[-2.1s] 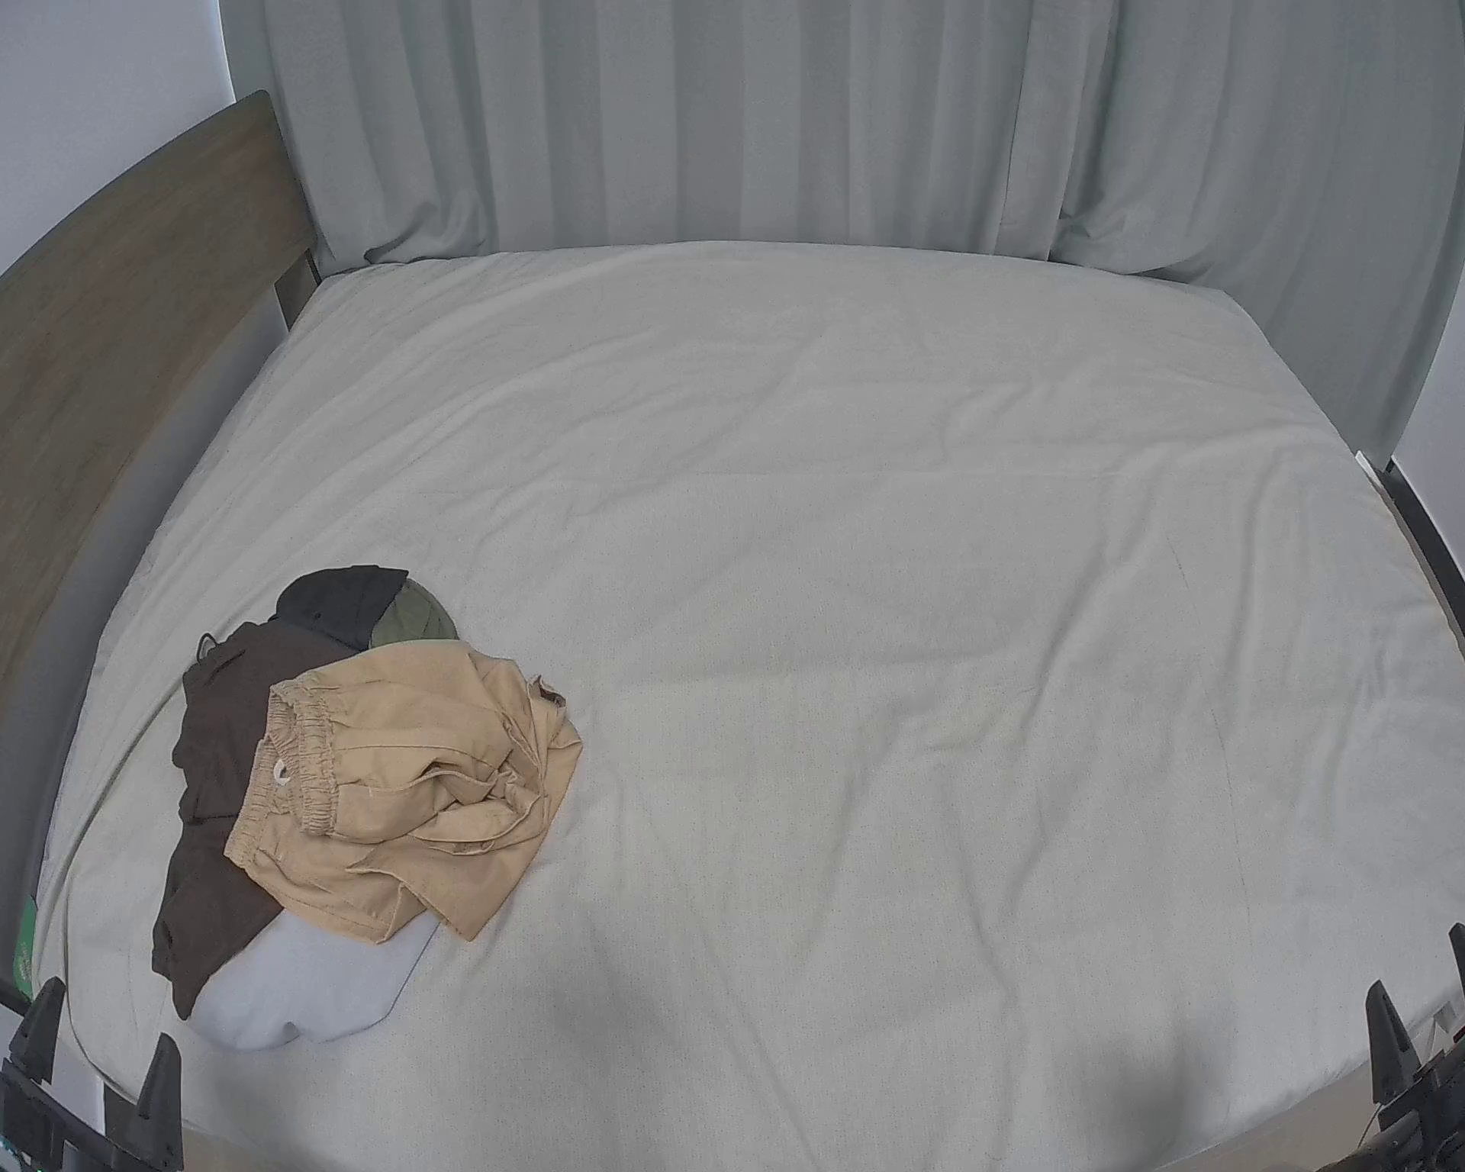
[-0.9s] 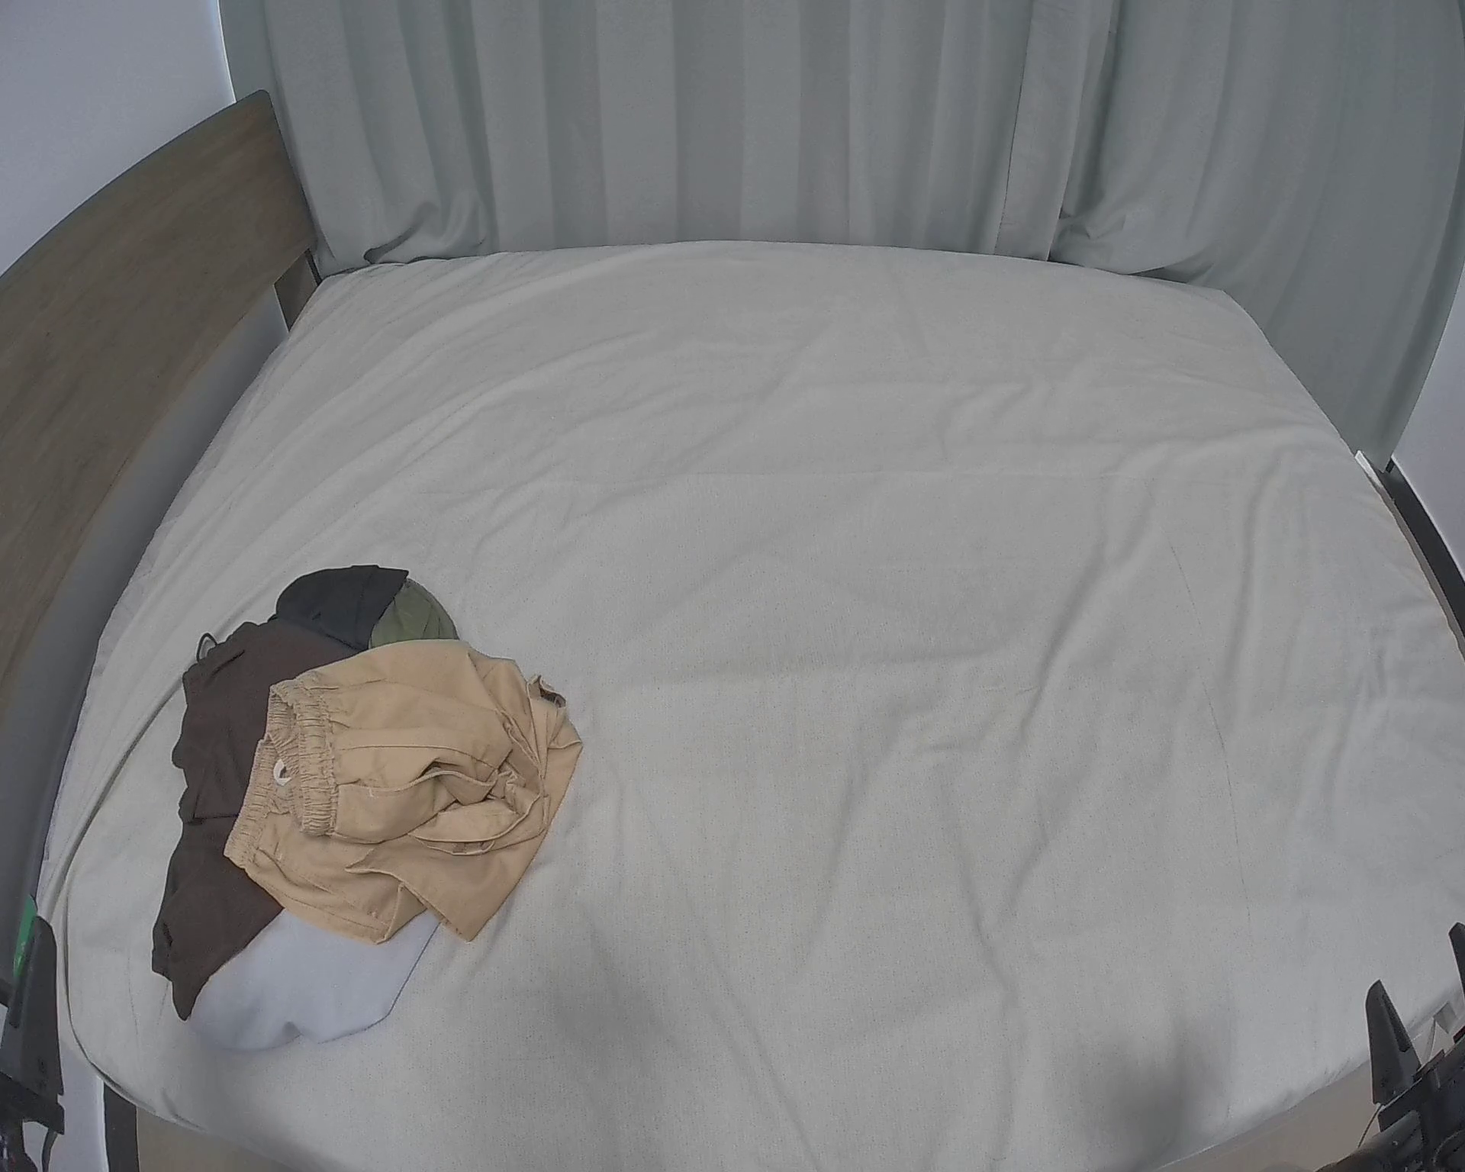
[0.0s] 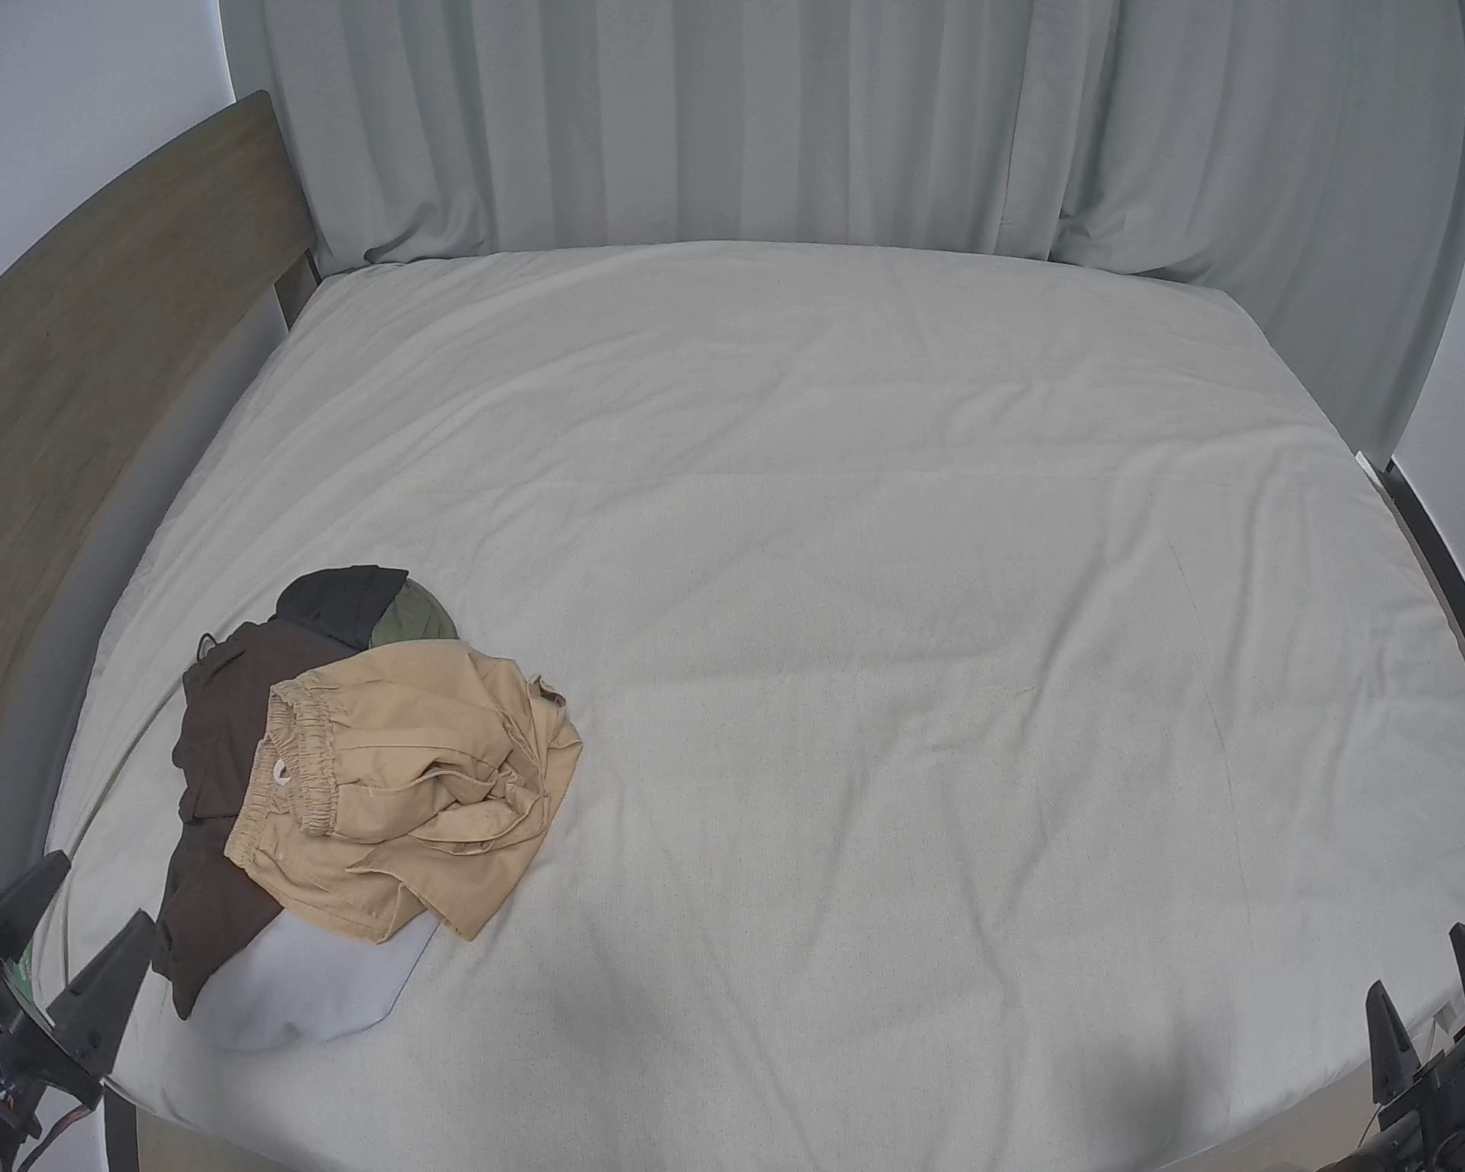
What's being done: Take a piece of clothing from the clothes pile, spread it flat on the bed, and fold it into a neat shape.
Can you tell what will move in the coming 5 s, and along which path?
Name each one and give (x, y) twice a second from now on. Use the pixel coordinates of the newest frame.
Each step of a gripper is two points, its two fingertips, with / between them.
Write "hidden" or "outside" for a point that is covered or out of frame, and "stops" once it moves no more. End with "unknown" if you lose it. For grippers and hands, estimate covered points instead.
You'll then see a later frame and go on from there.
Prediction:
robot's left gripper: (67, 859)/(146, 919) (116, 832)/(193, 880) (155, 818)/(228, 855) (174, 776)/(246, 788) (214, 766)/(281, 769) (232, 754)/(296, 743) (261, 763)/(327, 762) (286, 774)/(350, 785) (299, 763)/(362, 778) (333, 771)/(396, 789) (356, 762)/(420, 786)

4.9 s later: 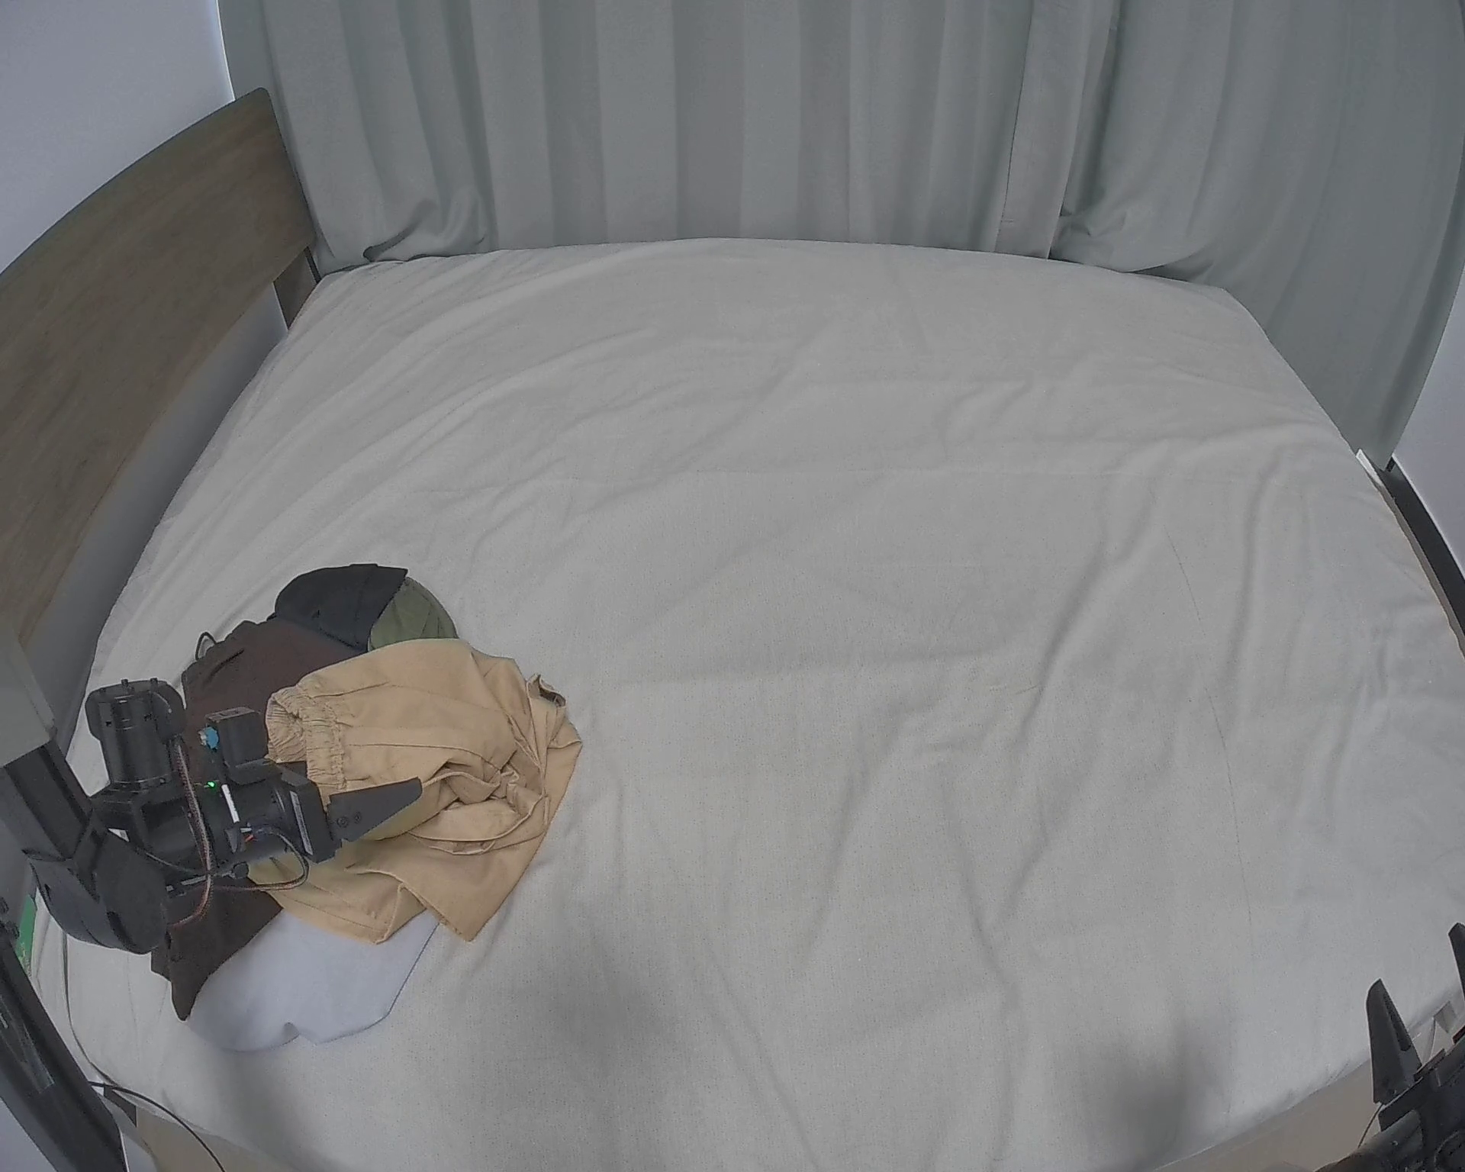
tan drawstring shorts: (407, 785) (412, 787) (416, 789) (421, 791) (428, 792) (439, 792) (448, 785) (454, 772) (470, 760) (517, 760) (513, 755)
robot's left gripper: (354, 766)/(418, 789) (386, 784)/(397, 787) (385, 770)/(388, 771) (389, 777)/(393, 778) (409, 747)/(413, 748) (417, 703)/(421, 703) (425, 673)/(430, 672) (407, 622)/(411, 618) (403, 558)/(406, 551) (372, 465)/(373, 456) (340, 463)/(340, 454)

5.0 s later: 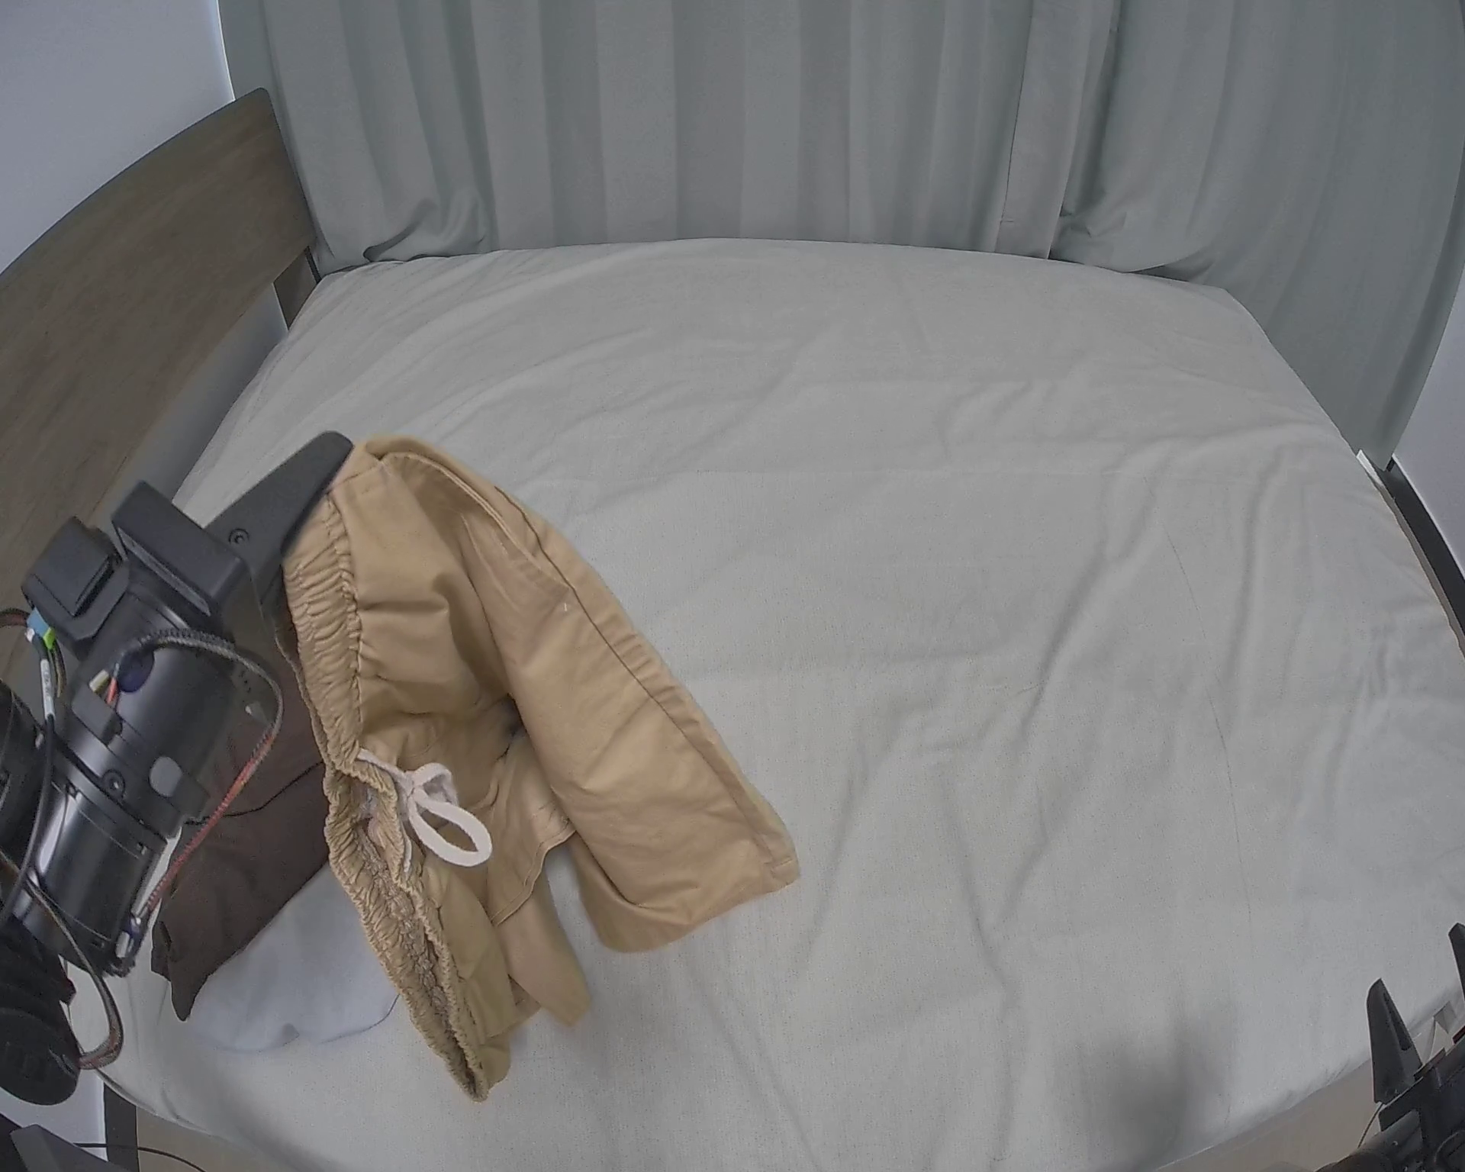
tan drawstring shorts: (513, 755) (549, 801) (801, 830) (848, 856) (842, 881) (790, 886) (755, 872) (755, 878) stops
robot's left gripper: (340, 463)/(340, 454) (513, 595)/(516, 588) (990, 619)/(999, 613) (1101, 263)/(1108, 250) (824, 611)/(830, 606) (618, 672)/(623, 669) (516, 662)/(523, 661) (522, 715)/(528, 715) (515, 730)/(521, 729) (511, 720)/(517, 719) (512, 711)/(518, 710)
robot's right gripper: (1379, 982)/(1455, 927) (1379, 982)/(1455, 927) (1379, 982)/(1455, 927) (1379, 982)/(1455, 927) (1379, 981)/(1455, 927) (1379, 981)/(1455, 927) (1379, 982)/(1455, 927) (1378, 983)/(1455, 926) (1380, 981)/(1456, 925) outside (1339, 887)/(1398, 776)

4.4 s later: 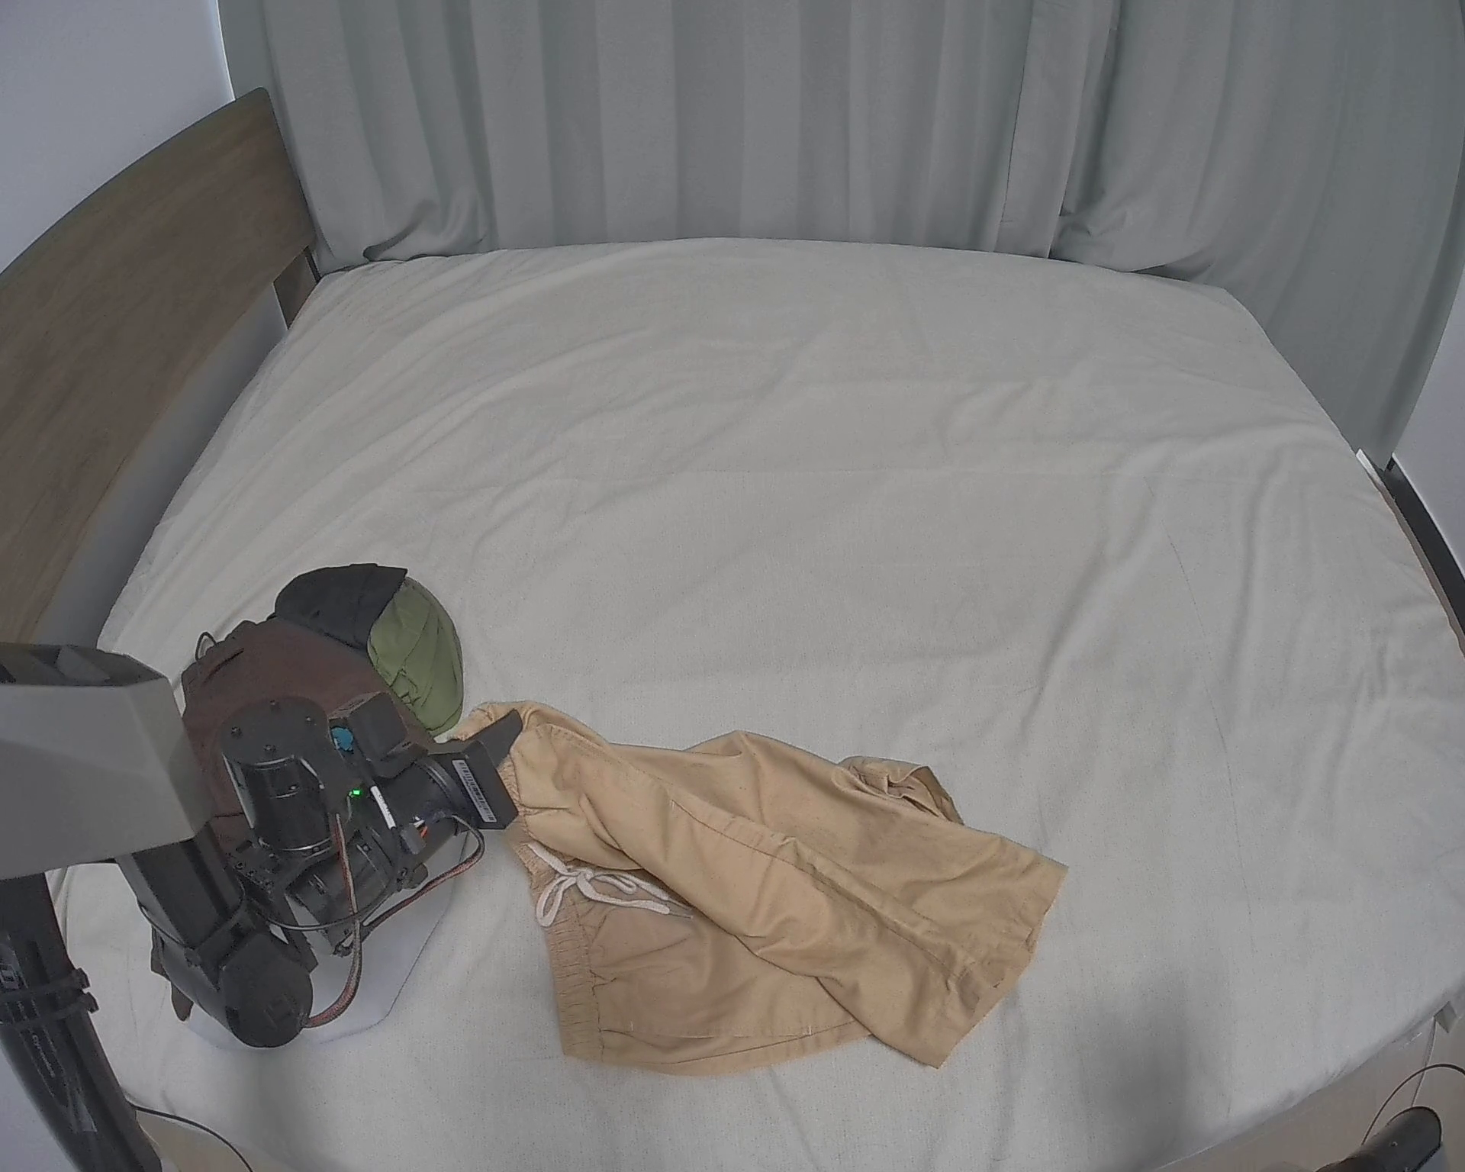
robot's right gripper: outside (1366, 882)/(1428, 781) (1254, 924)/(1309, 809) (1219, 936)/(1265, 848) (1145, 924)/(1197, 865) (1089, 962)/(1149, 906) (1024, 1007)/(1091, 967) (975, 1010)/(1044, 976) (948, 1033)/(1022, 1002) (914, 1023)/(987, 998) (903, 1021)/(977, 998)

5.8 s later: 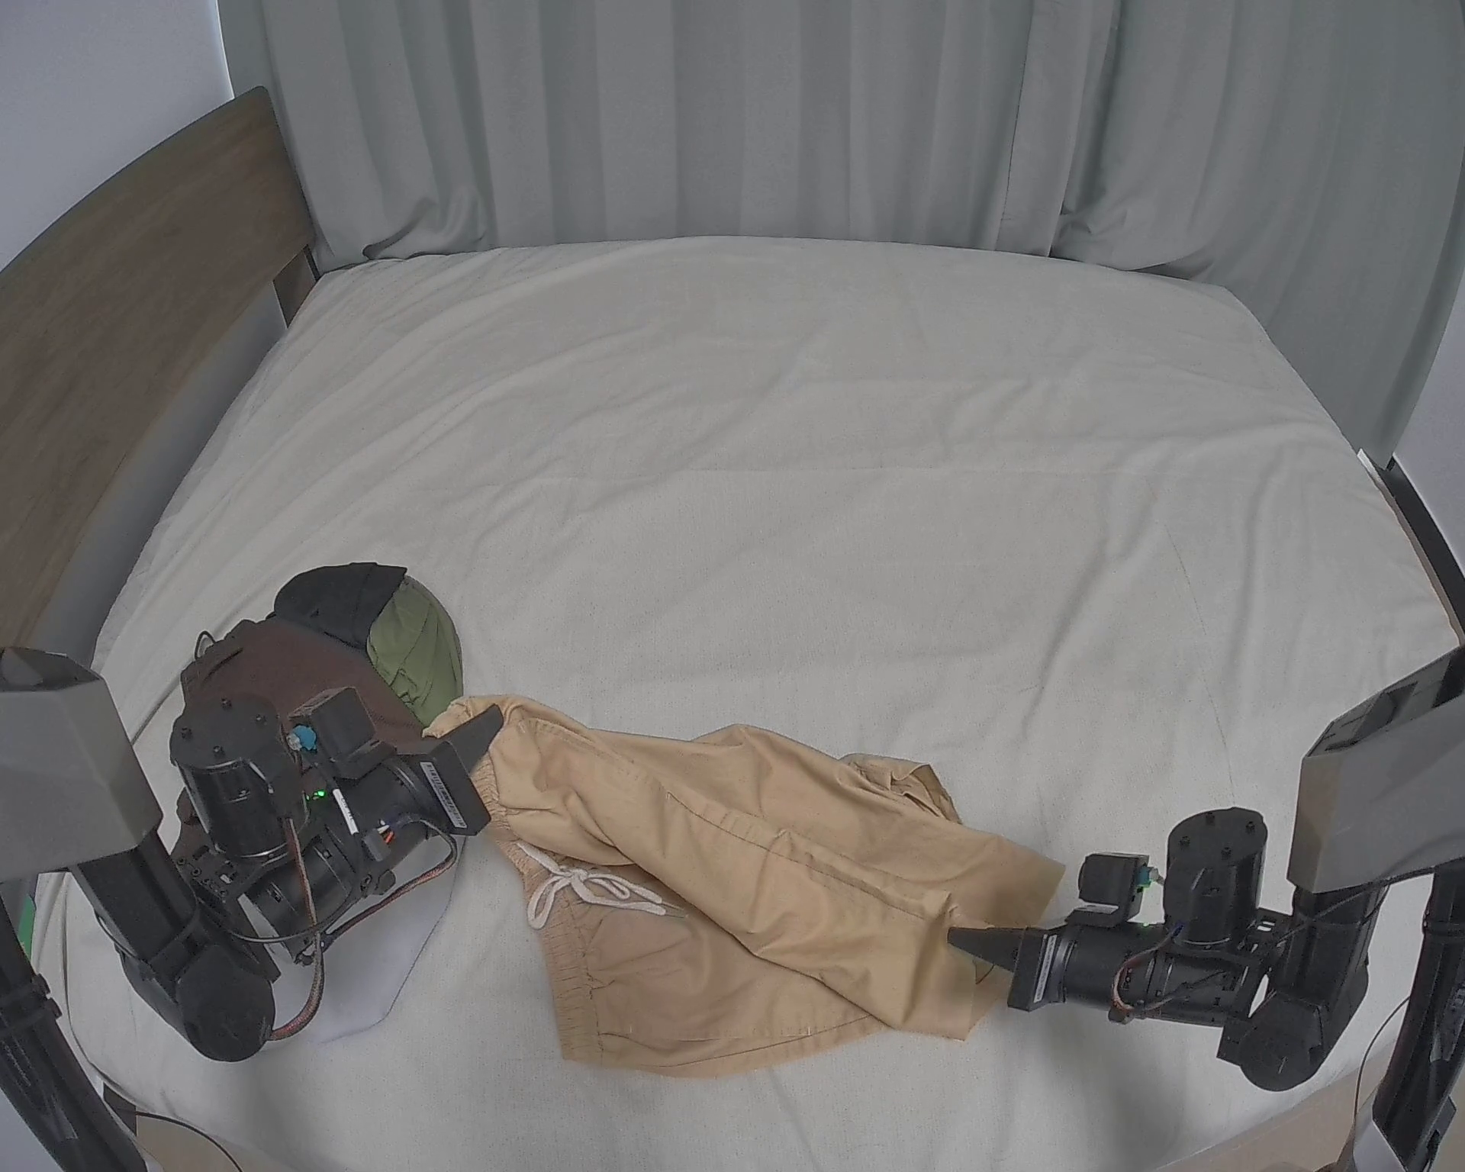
tan drawstring shorts: (751, 881) (753, 872) (753, 870) (749, 874) (743, 878) (740, 880) (739, 881) (739, 881) (739, 880) (736, 872) (733, 854)
robot's left gripper: (492, 718)/(498, 718) (492, 718)/(498, 717) (492, 718)/(498, 717) (492, 718)/(498, 717) (492, 718)/(498, 717) (492, 716)/(497, 715) (491, 713)/(497, 713) (490, 711)/(496, 711) (491, 711)/(497, 711) (491, 709)/(497, 709) (485, 645)/(491, 644)
robot's right gripper: (951, 930)/(955, 929) (1024, 806)/(1028, 806) (1043, 772)/(1045, 772) (1028, 810)/(1035, 809) (966, 847)/(1025, 839) (951, 876)/(1017, 872) (931, 889)/(999, 883) (916, 875)/(982, 876) (899, 865)/(967, 871) (935, 867)/(939, 867) (943, 791)/(946, 791)

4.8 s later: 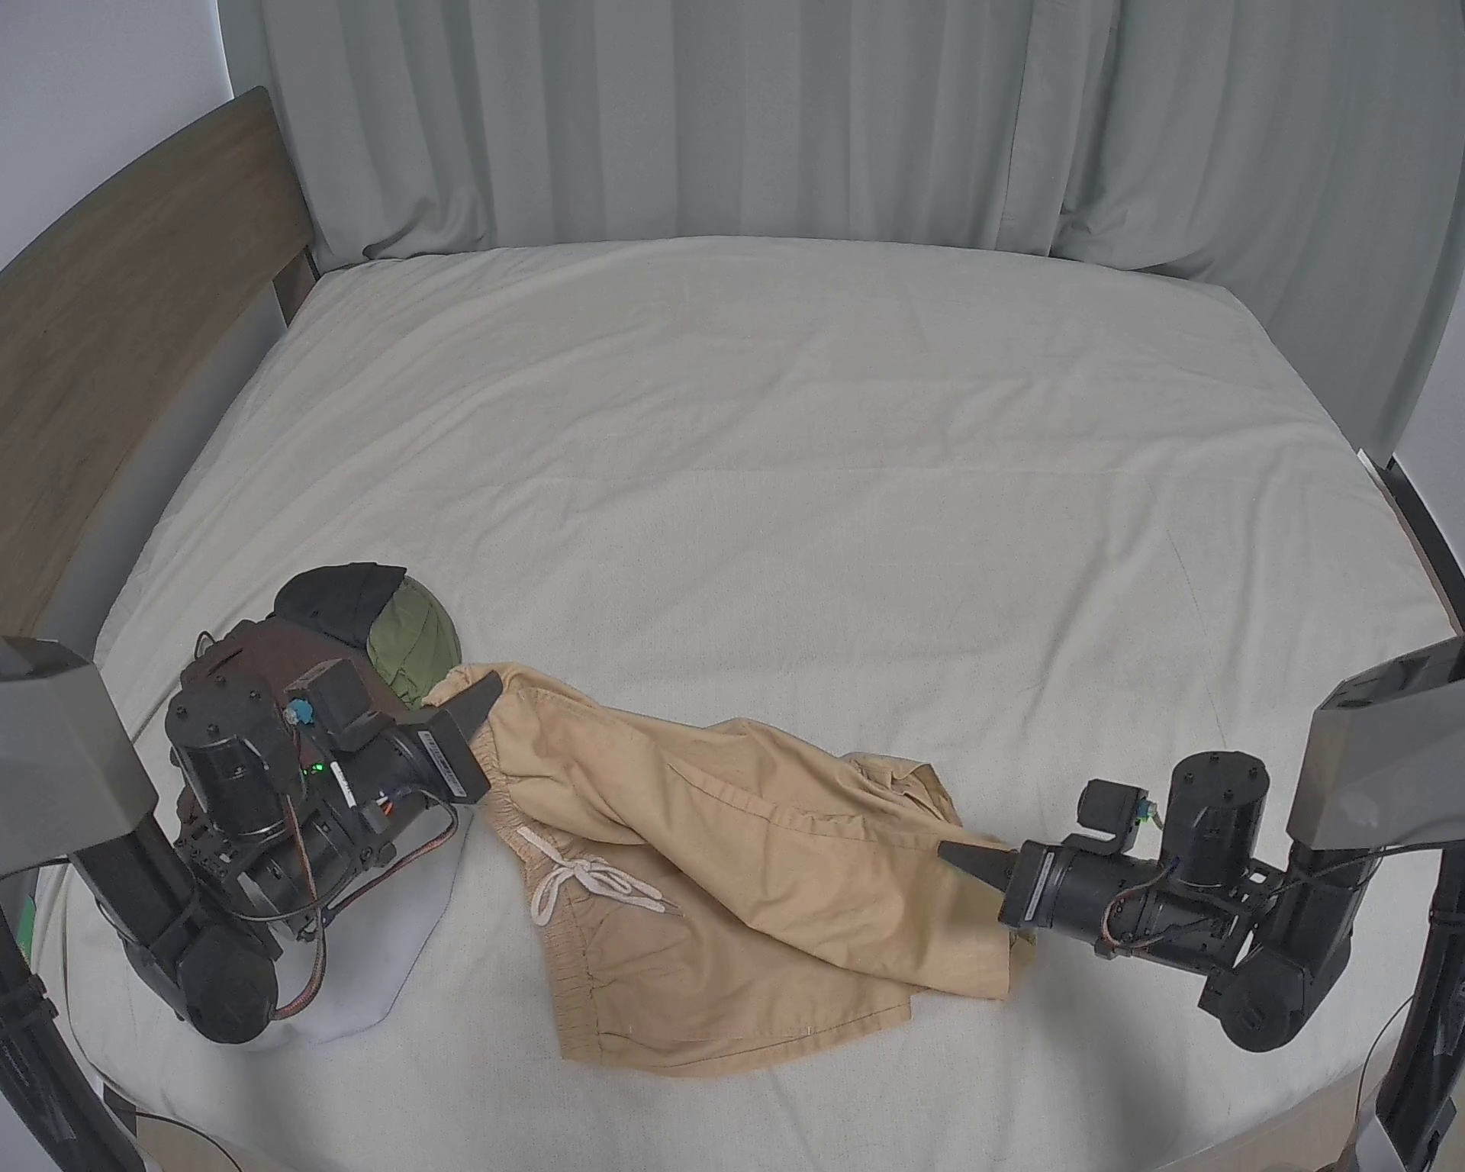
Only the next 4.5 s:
tan drawstring shorts: (735, 868) (730, 833) (735, 817) (737, 815) (744, 809) (748, 802) (751, 791) (749, 778) (746, 768) (746, 761)
robot's left gripper: (491, 684)/(496, 683) (485, 607)/(491, 607) (480, 596)/(485, 596) (477, 604)/(483, 604) (473, 606)/(478, 605) (472, 605)/(477, 604) (459, 584)/(465, 583) (450, 574)/(455, 573) (445, 567)/(450, 567) (438, 562)/(444, 561)
robot's right gripper: (943, 843)/(945, 843) (942, 731)/(945, 732) (961, 670)/(964, 671) (972, 657)/(975, 658) (993, 627)/(995, 627) (997, 615)/(1000, 615) (1019, 576)/(1022, 577) (1037, 561)/(1039, 561) (1050, 555)/(1053, 555) (1058, 551)/(1060, 551)

